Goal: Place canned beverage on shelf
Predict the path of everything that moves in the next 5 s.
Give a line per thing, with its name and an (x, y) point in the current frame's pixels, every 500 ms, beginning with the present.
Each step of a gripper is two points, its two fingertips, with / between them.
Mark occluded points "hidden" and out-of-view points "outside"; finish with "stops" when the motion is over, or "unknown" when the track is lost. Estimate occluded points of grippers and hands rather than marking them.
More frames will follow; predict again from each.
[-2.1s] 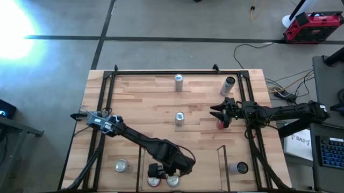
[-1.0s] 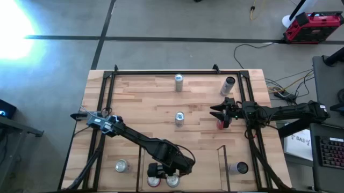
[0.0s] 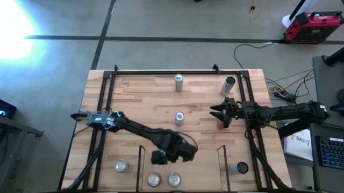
robot's left gripper: (169, 163)/(183, 161) (172, 141)/(186, 139) (172, 120)/(185, 121) (173, 112)/(185, 115) (172, 113)/(184, 116) (172, 115)/(184, 118) (174, 114)/(186, 117) (173, 114)/(185, 118) (175, 115)/(183, 117) (172, 117)/(181, 114) (173, 118)/(179, 112)

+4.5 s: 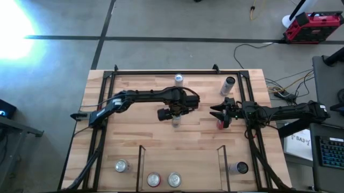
robot's left gripper: (172, 117)/(181, 114) (173, 118)/(179, 112) (174, 117)/(180, 111) (173, 117)/(183, 108) (171, 110)/(185, 114) (172, 110)/(182, 114) (173, 113)/(181, 115) (171, 117)/(179, 116) (171, 117)/(180, 116) (173, 119)/(181, 116) (174, 118)/(185, 114)

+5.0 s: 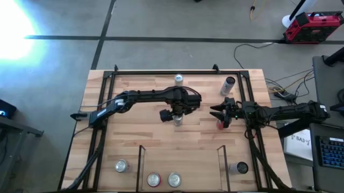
slim silver can with blue tab: (178, 119) (178, 120) (178, 120) (179, 124) (180, 131) (182, 138) (184, 145) (182, 148) (179, 151) (180, 155) (181, 157)
robot's left gripper: (174, 118)/(185, 114) (173, 116)/(186, 116) (175, 117)/(182, 117) (175, 123)/(183, 123) (177, 130)/(185, 129) (179, 134)/(188, 133) (180, 142)/(188, 140) (179, 144)/(187, 143) (173, 148)/(182, 147) (175, 153)/(184, 151) (177, 156)/(186, 155)

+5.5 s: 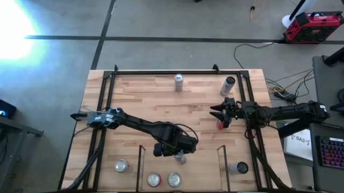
slim silver can with blue tab: (180, 157) (177, 156) (178, 156) (178, 155) (178, 155) (178, 155) (178, 155) (180, 154) (182, 155) (183, 160) (184, 164)
robot's left gripper: (174, 154)/(184, 153) (172, 153)/(182, 152) (172, 154)/(184, 152) (171, 152)/(184, 150) (169, 156)/(184, 153) (171, 160)/(185, 152) (172, 161)/(182, 149) (176, 158)/(183, 145) (179, 159)/(184, 151) (181, 163)/(188, 156) (182, 170)/(189, 163)

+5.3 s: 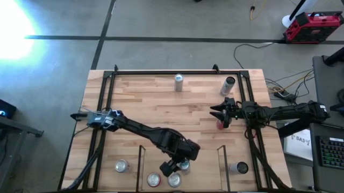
robot's left gripper: (181, 169)/(188, 162) (181, 170)/(188, 162) (180, 169)/(188, 161) (180, 168)/(188, 160) (176, 166)/(185, 158) (165, 149)/(180, 143) (159, 140)/(174, 141) (130, 135)/(145, 135) (112, 154)/(127, 153) (111, 166)/(127, 164) (113, 169)/(130, 168)

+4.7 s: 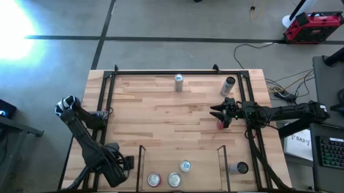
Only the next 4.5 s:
silver can with red markings: (123, 166) (123, 166) (121, 167) (119, 161) (134, 142) (149, 123) (161, 125) (170, 129) (174, 132) (176, 133)
robot's left gripper: (111, 167)/(127, 166) (114, 169)/(130, 168) (116, 168)/(128, 166) (114, 158)/(125, 157) (123, 133)/(133, 134) (142, 118)/(151, 120) (155, 120)/(164, 124) (167, 124)/(175, 128) (172, 127)/(180, 132) (172, 127)/(181, 132)

